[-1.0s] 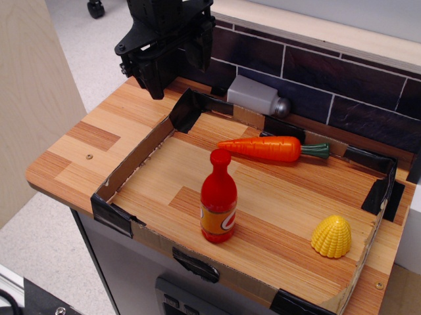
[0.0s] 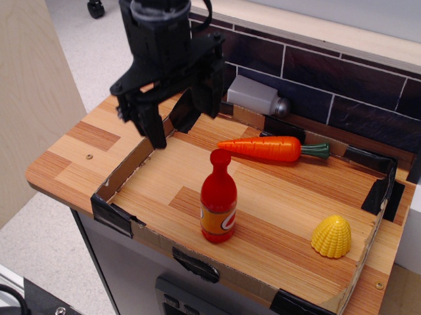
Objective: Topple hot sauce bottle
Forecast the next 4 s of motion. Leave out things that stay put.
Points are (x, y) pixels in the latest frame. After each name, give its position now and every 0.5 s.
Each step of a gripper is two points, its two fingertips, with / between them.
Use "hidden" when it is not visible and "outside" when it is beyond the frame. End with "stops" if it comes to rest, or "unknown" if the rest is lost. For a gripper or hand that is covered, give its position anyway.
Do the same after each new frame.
red hot sauce bottle: (218, 199) (218, 199) (218, 199) (223, 196) (243, 203) (232, 195) (220, 200) stops
black robot gripper: (159, 146)/(211, 116) (195, 181)/(242, 152) (214, 178)/(239, 163) (212, 166)/(233, 152) (214, 161)/(235, 147) (197, 159)/(215, 145) (179, 171)/(195, 157) (168, 166)/(199, 146) (157, 161)/(203, 135)

